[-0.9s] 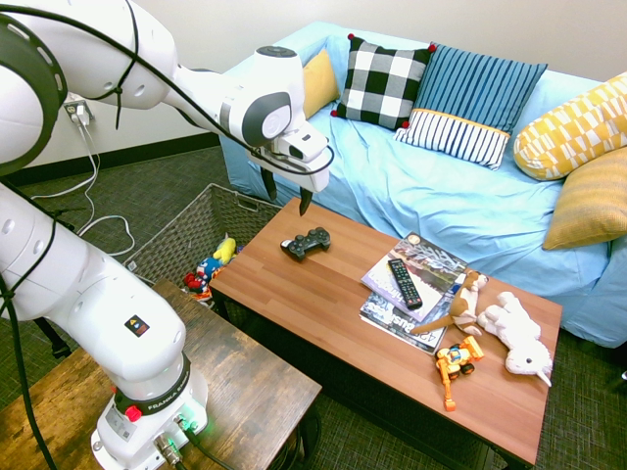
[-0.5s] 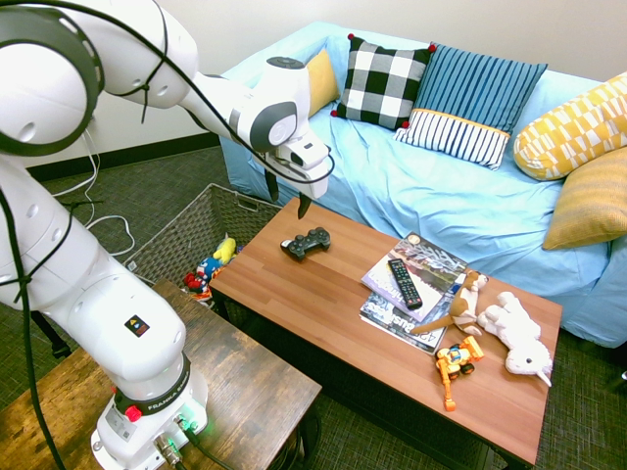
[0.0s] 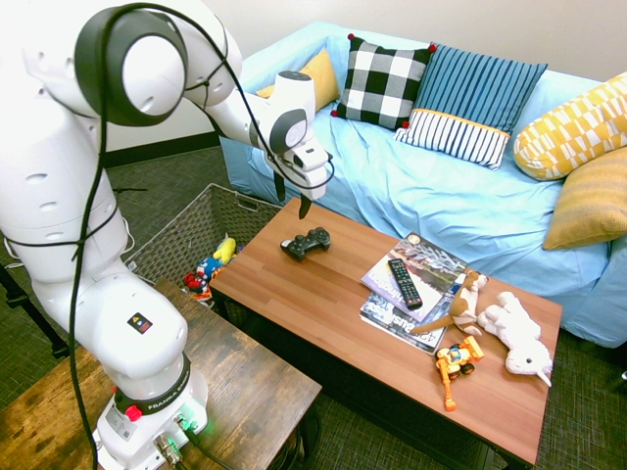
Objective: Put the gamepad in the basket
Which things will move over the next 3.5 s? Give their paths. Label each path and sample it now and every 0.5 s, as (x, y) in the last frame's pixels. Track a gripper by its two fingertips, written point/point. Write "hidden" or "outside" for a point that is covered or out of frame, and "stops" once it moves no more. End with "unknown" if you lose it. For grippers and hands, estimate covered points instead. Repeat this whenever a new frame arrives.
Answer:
black gamepad: (307, 243) (307, 243) (307, 243) (307, 243) (306, 243) (304, 237) (276, 208) (232, 199)
gripper: (302, 215)/(285, 200) (312, 234)/(297, 219) (318, 244)/(304, 230) (318, 249)/(305, 235) (316, 249)/(305, 235) (314, 240)/(305, 230) (298, 211)/(287, 201) (236, 187)/(223, 180)

